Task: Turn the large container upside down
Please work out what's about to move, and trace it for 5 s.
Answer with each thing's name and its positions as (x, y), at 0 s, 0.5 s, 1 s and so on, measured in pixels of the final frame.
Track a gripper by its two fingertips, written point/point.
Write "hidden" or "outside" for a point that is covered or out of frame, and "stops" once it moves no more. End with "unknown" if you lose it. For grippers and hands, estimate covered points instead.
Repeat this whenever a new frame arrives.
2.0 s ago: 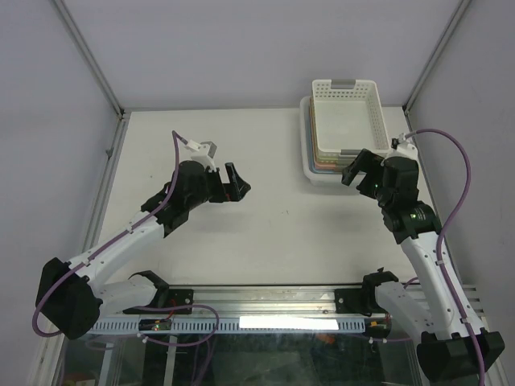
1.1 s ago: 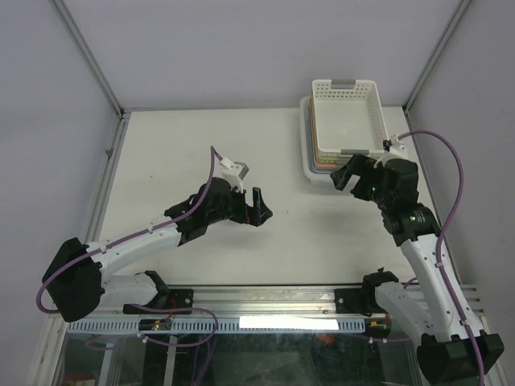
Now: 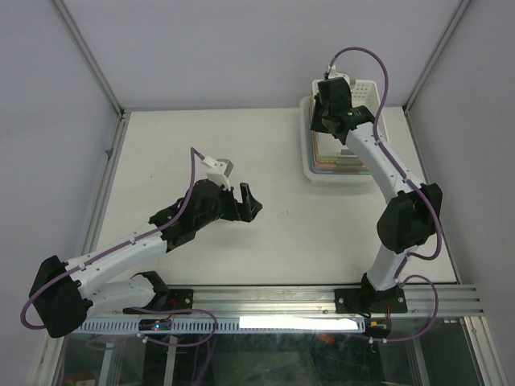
white perforated basket: (349, 121) (349, 121) (340, 98) (316, 100) (244, 147) (206, 190) (214, 199) (218, 207) (220, 211) (208, 200) (199, 183)
robot's left gripper: (236, 201)/(261, 205) (240, 206)/(264, 210) (243, 206)/(267, 211) (226, 188)/(252, 187) (164, 158)/(191, 142) (158, 156)/(186, 140) (182, 162)/(212, 152) (200, 172)/(229, 166) (199, 174)/(227, 168) (184, 165)/(212, 157) (181, 166)/(210, 157)
robot's right gripper: (316, 124)/(321, 124) (319, 125)/(319, 125) (343, 99)/(343, 99) (334, 93)/(334, 93) (264, 126)/(264, 126) (218, 172)/(218, 172) (249, 179)/(250, 181) (265, 185)/(280, 192) (255, 241)/(271, 234) (218, 242)/(233, 235) (227, 214)/(242, 209)

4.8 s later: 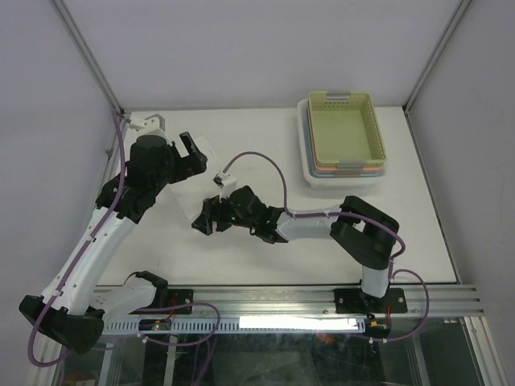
white perforated basket: (199, 183) (200, 183) (200, 183) (200, 184) (187, 182) (183, 181) (182, 181) (179, 175) (175, 169) (174, 167) (169, 167)
robot's left gripper: (176, 167)/(204, 157) (216, 177)/(246, 175) (221, 177)/(247, 174) (223, 185)/(236, 183) (207, 186)/(222, 185) (215, 188)/(239, 187) (213, 213)/(238, 207) (191, 209)/(214, 197) (172, 198)/(193, 185) (214, 172)/(239, 166) (217, 171)/(241, 169)
robot's right gripper: (193, 224)/(208, 216) (277, 206)/(298, 205) (304, 212)/(327, 214) (299, 215)/(322, 216) stops

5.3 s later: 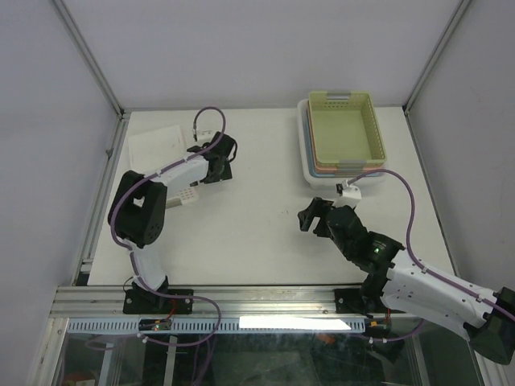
white perforated basket: (163, 167) (157, 169) (156, 169) (151, 165) (143, 158) (141, 156) (141, 154) (141, 147) stops
robot's left gripper: (196, 182)/(219, 177) (192, 186)/(215, 174) (169, 202)/(190, 182) (163, 211)/(180, 189) (154, 193)/(169, 173) (160, 182)/(181, 164) (138, 186)/(153, 164) (138, 176)/(153, 155) (160, 153)/(181, 136) (228, 175)/(255, 171) (246, 195)/(273, 195)
robot's right gripper: (300, 213)/(322, 216) (298, 212)/(320, 215) (298, 211)/(320, 214) (299, 212)/(321, 214) (301, 211)/(323, 213) (302, 212)/(324, 214) (302, 212)/(325, 214) (304, 212)/(326, 214) (295, 195)/(321, 196) (310, 136)/(330, 139) (312, 142)/(313, 142)

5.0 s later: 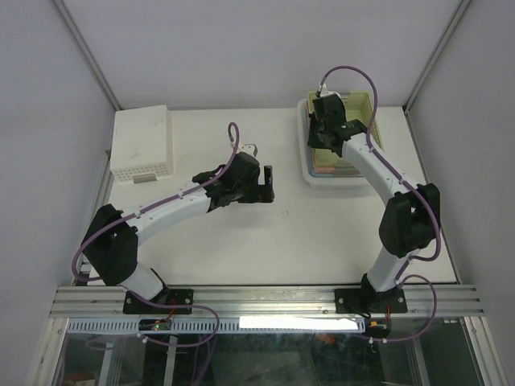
green perforated basket: (346, 132) (348, 123) (372, 121) (390, 144) (391, 153) (351, 148) (272, 160) (255, 172) (269, 179) (275, 185) (274, 190)
pink perforated basket: (345, 138) (345, 138) (344, 139) (349, 137) (364, 134) (371, 132) stops
blue perforated basket: (344, 142) (342, 142) (343, 143) (348, 141) (362, 138) (369, 137) stops
large white tub: (342, 144) (340, 146) (341, 146) (347, 144) (362, 141) (369, 139) stops
robot's left gripper: (246, 196)/(273, 196) (255, 192)/(281, 190) (278, 171)/(299, 166) (304, 157)/(321, 152) (330, 152)/(346, 149) (274, 146)/(291, 142) (194, 141)/(216, 132) (190, 149)/(213, 138) (198, 152)/(219, 142) (202, 156)/(223, 146) (204, 161)/(225, 152)
robot's right gripper: (312, 142)/(313, 142) (331, 128)/(331, 128) (363, 130)/(363, 130) (389, 158)/(389, 158) (391, 164)/(391, 164) (354, 160)/(354, 160) (281, 160)/(281, 160) (270, 168)/(270, 168) (294, 180)/(294, 184) (302, 191)/(306, 205) (307, 201)/(318, 215)

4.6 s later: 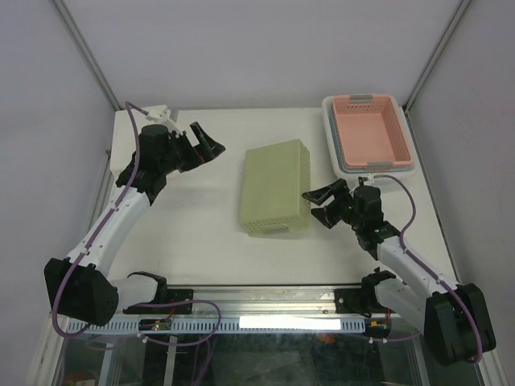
green perforated basket: (275, 187) (273, 191) (264, 186) (245, 168) (229, 155) (217, 151) (206, 147) (198, 145) (198, 145) (196, 144) (191, 142)
robot's left gripper: (202, 157)/(223, 147) (204, 162)/(225, 152) (202, 166)/(223, 157) (210, 166)/(236, 163) (239, 146)/(265, 152) (239, 141)/(262, 148) (211, 129)/(235, 127) (210, 120)/(235, 115) (238, 144)/(266, 145) (225, 165)/(251, 166) (222, 164)/(247, 164)
robot's right gripper: (303, 195)/(309, 209) (307, 202)/(318, 215) (256, 177)/(270, 185) (281, 178)/(296, 186) (322, 186)/(341, 196) (323, 191)/(343, 201) (322, 192)/(341, 202) (321, 192)/(340, 203) (321, 192)/(340, 203) (322, 195)/(341, 205) (323, 181)/(345, 190)

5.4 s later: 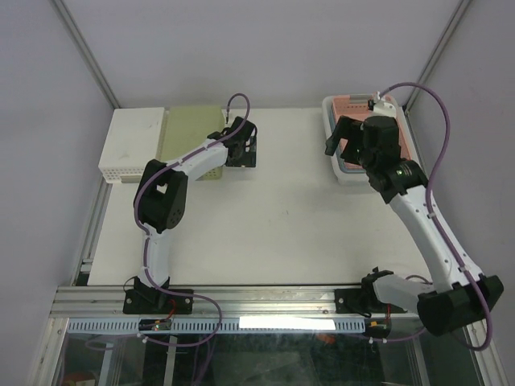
pink perforated basket: (371, 132) (371, 133) (373, 130) (381, 112) (320, 139) (264, 184) (263, 200) (279, 211) (273, 223) (272, 226) (255, 225)
robot's left gripper: (222, 164)/(247, 165) (217, 163)/(243, 163) (225, 160)/(251, 160) (247, 145)/(273, 145) (212, 138)/(239, 133) (182, 130)/(207, 116) (183, 132)/(208, 119) (189, 136)/(214, 124) (192, 140)/(217, 128) (196, 143)/(221, 133) (204, 148)/(230, 140)
robot's right gripper: (329, 141)/(358, 148) (337, 137)/(354, 141) (344, 141)/(344, 141) (372, 113)/(372, 113) (328, 153)/(328, 153) (270, 194)/(270, 194) (278, 199)/(278, 199) (302, 214)/(302, 214) (306, 232)/(309, 240) (306, 221)/(317, 234) (286, 219)/(295, 224)

